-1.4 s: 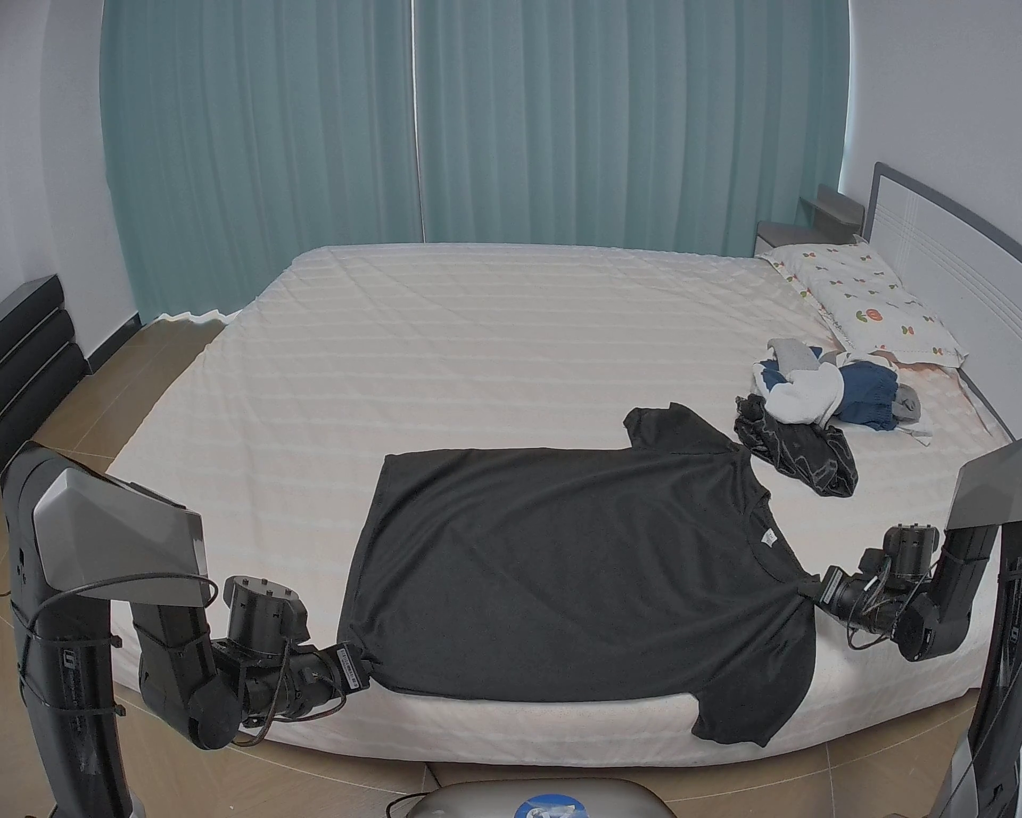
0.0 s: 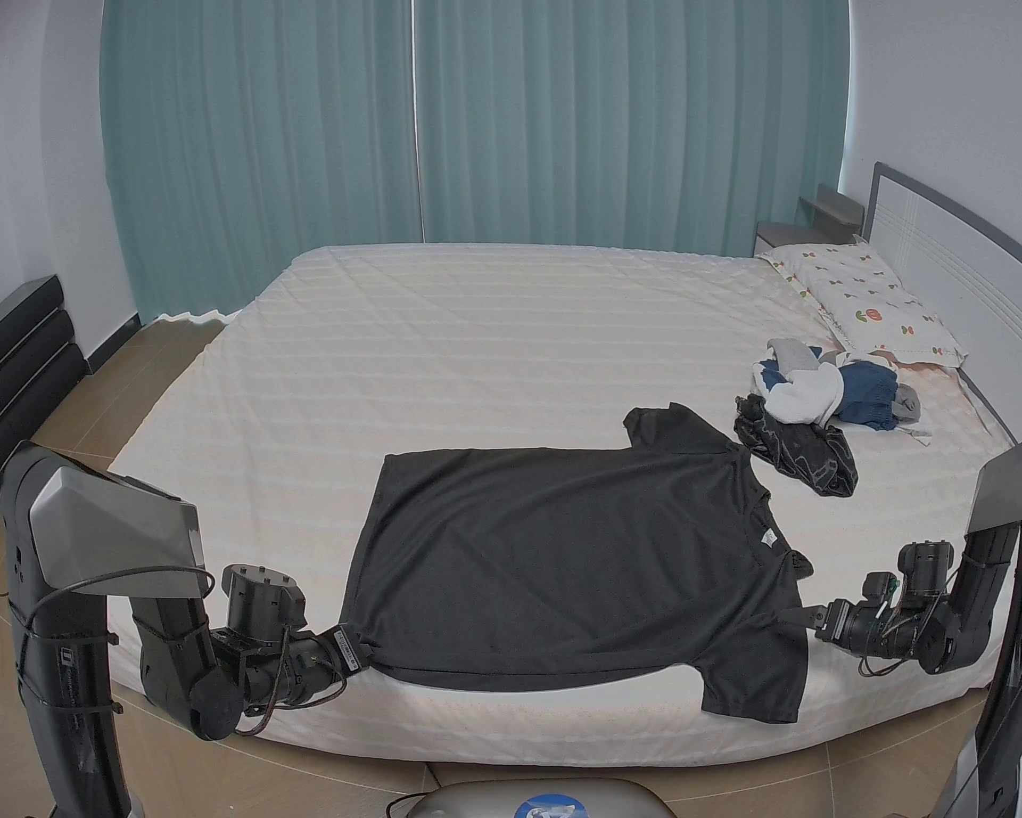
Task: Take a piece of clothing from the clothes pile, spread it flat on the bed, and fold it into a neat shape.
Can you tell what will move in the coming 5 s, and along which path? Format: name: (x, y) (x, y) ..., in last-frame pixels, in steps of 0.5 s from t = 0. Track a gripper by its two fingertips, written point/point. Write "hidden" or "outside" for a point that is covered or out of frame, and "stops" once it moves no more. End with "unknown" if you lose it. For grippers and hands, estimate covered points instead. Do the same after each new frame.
black T-shirt: (594, 566) (594, 566) (594, 566) (594, 566) (593, 570) (592, 574) (590, 582) (585, 595) (581, 605) (579, 585) (577, 564)
robot's left gripper: (366, 651)/(370, 649) (366, 650)/(370, 648) (366, 649)/(370, 647) (362, 645)/(366, 643) (349, 638)/(354, 636) (337, 662)/(342, 661) (324, 689)/(329, 688) (313, 707)/(318, 707) (303, 721)/(308, 721) (309, 678)/(315, 677) (318, 635)/(323, 633)
robot's right gripper: (785, 610)/(820, 628) (771, 626)/(808, 638) (786, 641)/(789, 643) (806, 648)/(808, 648) (819, 668)/(821, 668) (819, 679)/(821, 679) (819, 693)/(821, 693) (818, 711)/(820, 711) (820, 720)/(822, 719) (822, 676)/(824, 676) (818, 586)/(820, 587)

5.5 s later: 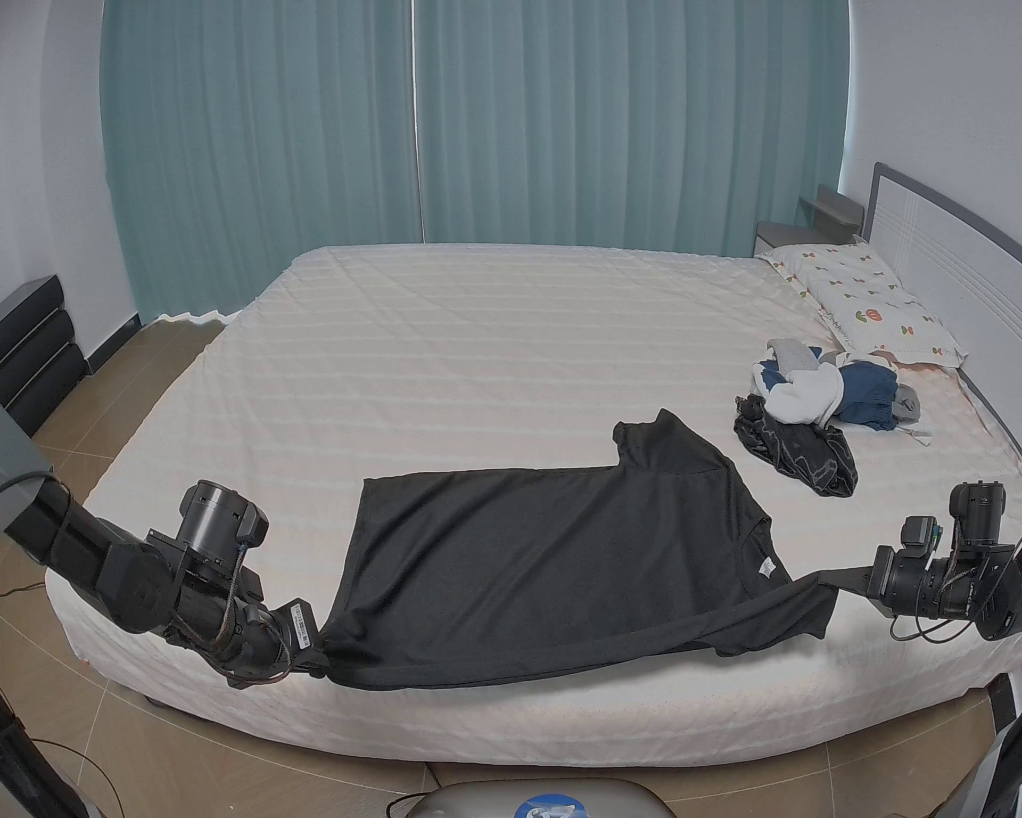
robot's left gripper: (323, 665)/(328, 663) (327, 607)/(332, 604) (349, 558)/(353, 553) (341, 555)/(344, 551) (325, 590)/(329, 585) (326, 593)/(330, 588) (346, 564)/(349, 559) (349, 555)/(352, 551) (347, 553)/(350, 549) (342, 547)/(345, 543) (341, 549)/(346, 541)
robot's right gripper: (824, 572)/(826, 573) (822, 558)/(823, 559) (806, 539)/(808, 540) (802, 529)/(803, 530) (824, 556)/(826, 557) (825, 560)/(827, 561) (797, 544)/(798, 545) (776, 544)/(778, 545) (779, 526)/(780, 528) (776, 549)/(778, 552) (776, 549)/(778, 551)

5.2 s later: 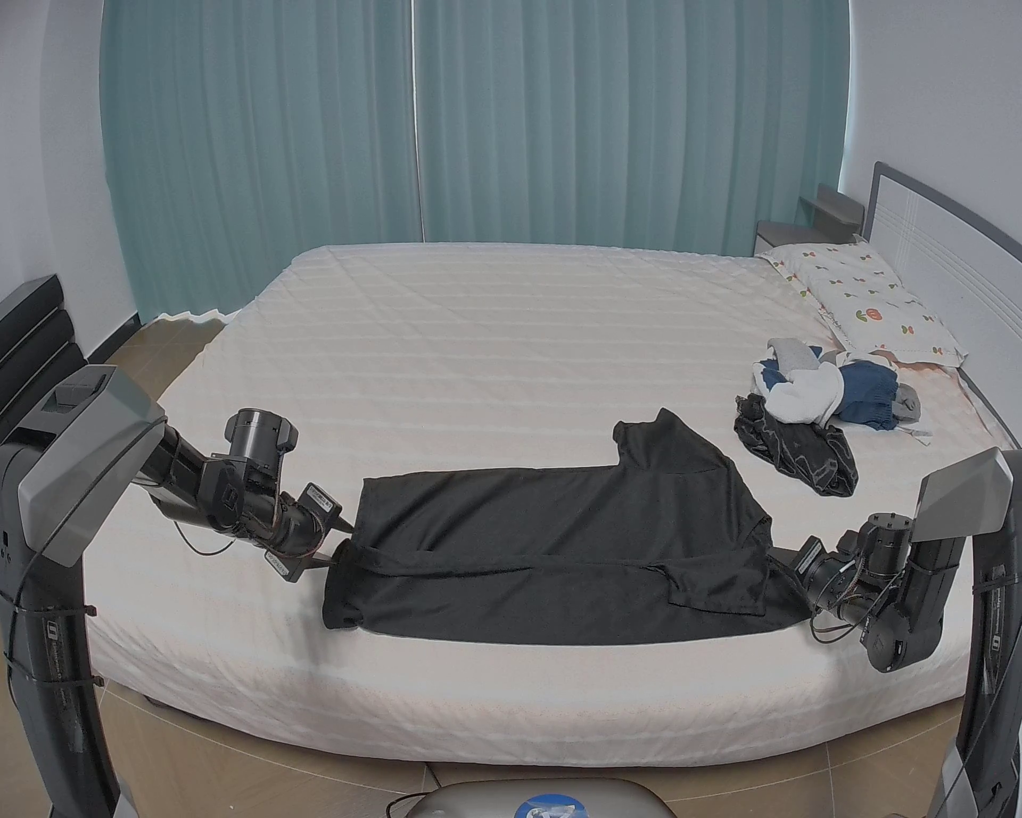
robot's left gripper: (325, 573)/(364, 513) (325, 567)/(354, 500) (319, 563)/(342, 489) stops
robot's right gripper: (770, 539)/(783, 560) (784, 531)/(788, 594) (790, 521)/(793, 586) (771, 538)/(783, 599) (730, 564)/(753, 620) (717, 563)/(745, 616) (725, 587)/(730, 596) (735, 589)/(739, 596) (710, 575)/(744, 619) (725, 582)/(730, 588) (738, 581)/(740, 584)

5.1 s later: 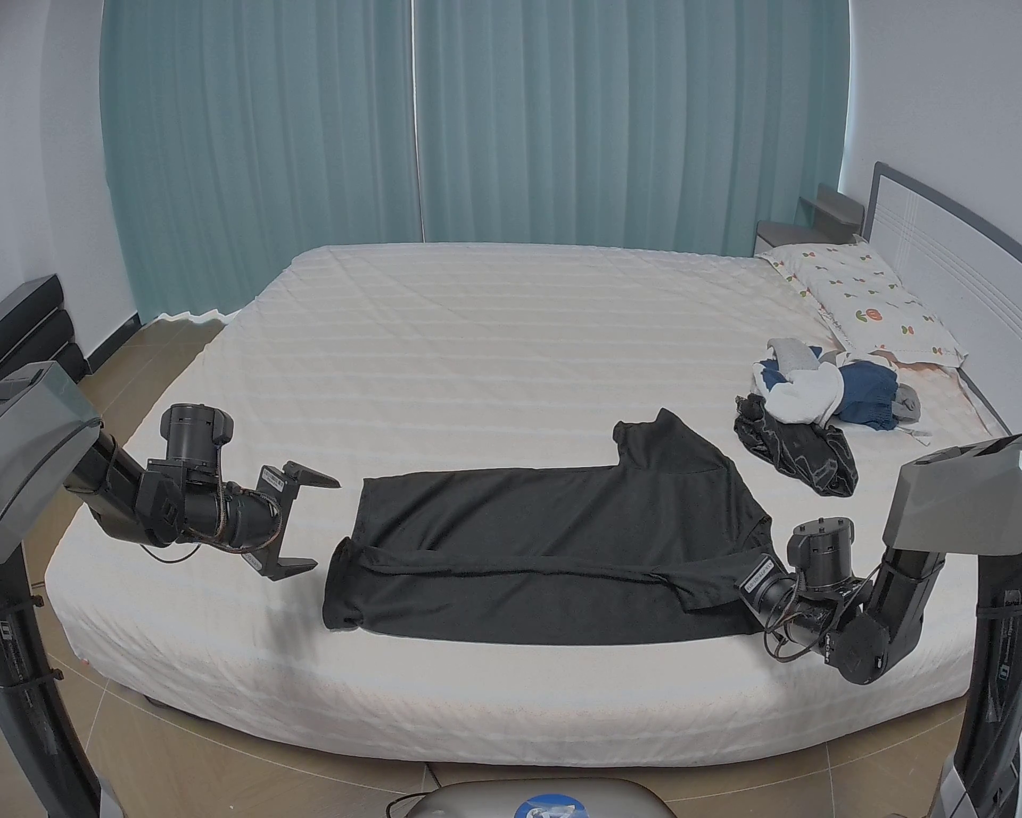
robot's left gripper: (316, 560)/(337, 485) (316, 560)/(338, 486) (316, 560)/(338, 486) (318, 559)/(341, 486) (323, 563)/(348, 492) (318, 547)/(351, 485) (329, 552)/(371, 500) (329, 556)/(374, 511) (340, 546)/(343, 544) (331, 529)/(334, 526) (327, 533)/(330, 530)
robot's right gripper: (740, 579)/(743, 582) (753, 595)/(756, 598) (736, 587)/(777, 622) (758, 534)/(788, 575) (777, 531)/(799, 574) (769, 527)/(793, 569) (757, 529)/(781, 570) (757, 529)/(781, 570) (757, 529)/(782, 570) (766, 523)/(798, 556) (745, 530)/(783, 552)

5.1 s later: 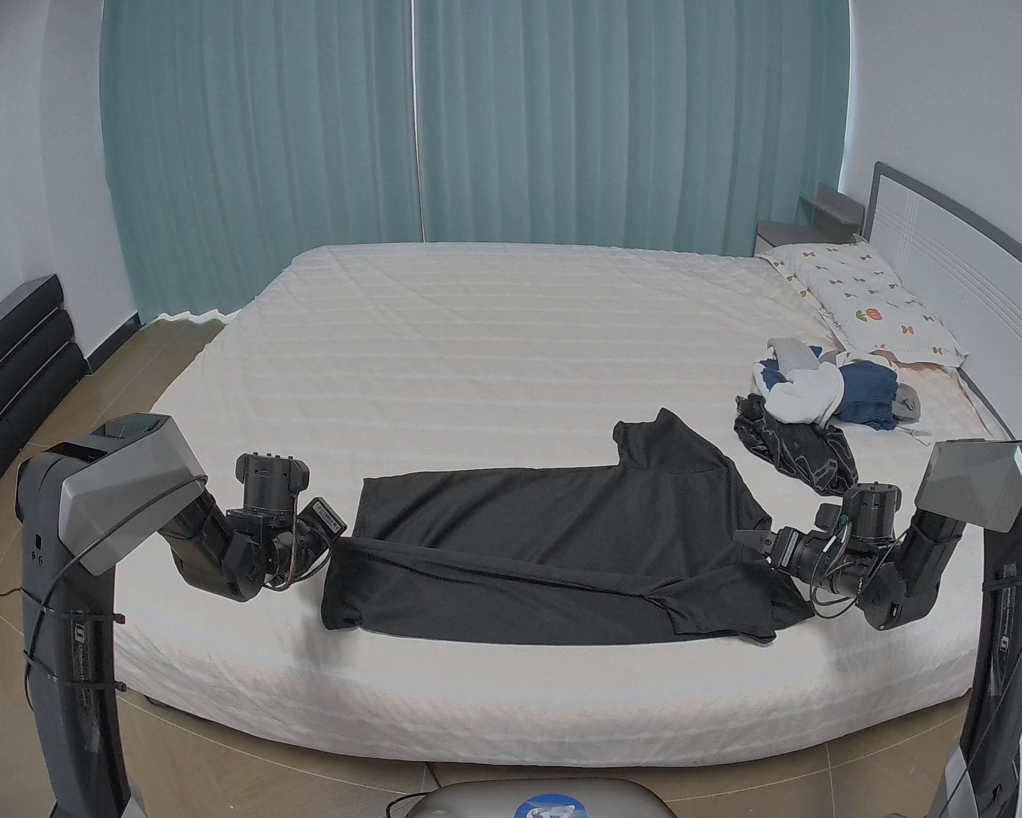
robot's left gripper: (328, 534)/(330, 531) (330, 535)/(332, 533) (331, 536)/(333, 533) (334, 541)/(337, 538) (332, 544)/(344, 531) (314, 569)/(356, 521) (351, 635)/(404, 588) (320, 622)/(372, 572) (332, 631)/(387, 585) (336, 607)/(339, 605) (311, 580)/(314, 578)
robot's right gripper: (739, 529)/(778, 548) (727, 544)/(770, 553) (752, 557)/(754, 557) (766, 527)/(768, 528) (755, 526)/(768, 531) (761, 507)/(796, 538) (758, 543)/(782, 595) (758, 575)/(782, 626) (759, 583)/(784, 634) stops

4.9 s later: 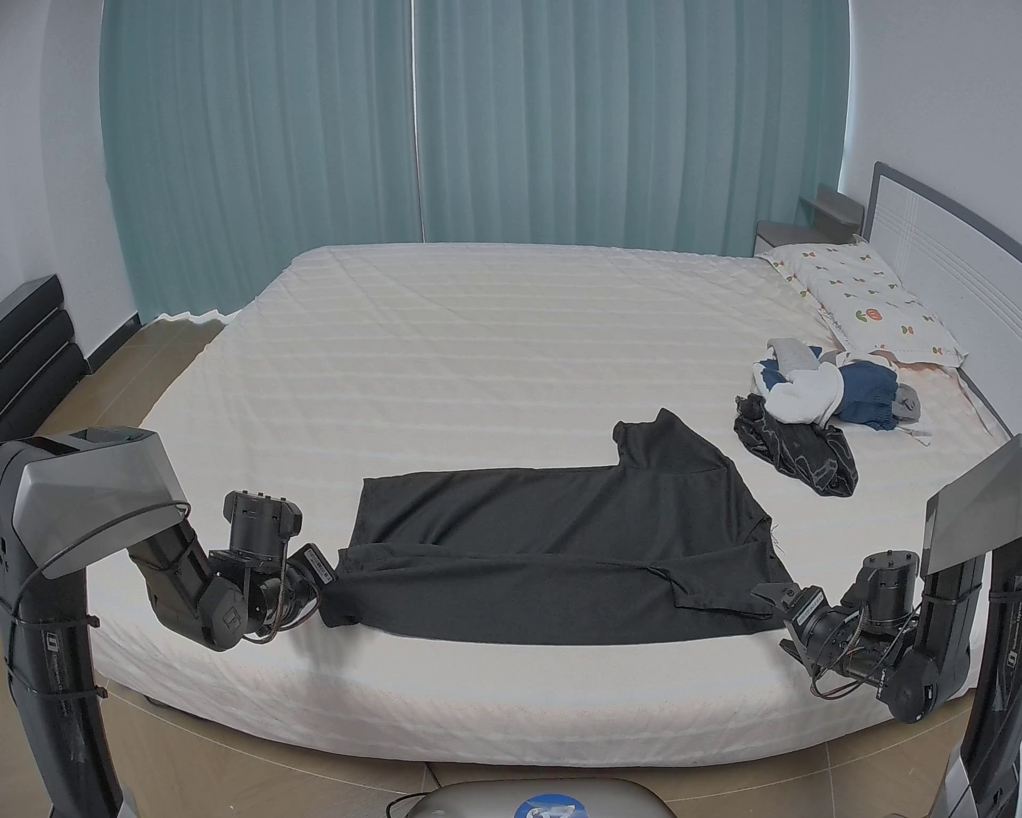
black T-shirt: (575, 550) (575, 550) (575, 550) (575, 550) (575, 550) (575, 550) (575, 550) (575, 551) (575, 555) (575, 565) (575, 570)
robot's left gripper: (314, 579)/(316, 576) (294, 596)/(329, 569) (349, 630)/(404, 581) (364, 637)/(423, 596) (350, 614)/(394, 582) (367, 603)/(370, 600) (367, 604)/(370, 601) (363, 606)/(367, 603) (353, 604)/(356, 601) (346, 622)/(350, 620) (313, 642)/(376, 608)
robot's right gripper: (758, 585)/(784, 637) (761, 585)/(786, 637) (762, 592)/(788, 643) (758, 598)/(785, 649) (758, 600)/(785, 650) (749, 596)/(778, 645) (738, 578)/(766, 620) (758, 603)/(760, 606) (774, 602)/(776, 605) (774, 625)/(776, 627) (761, 596)/(802, 634)

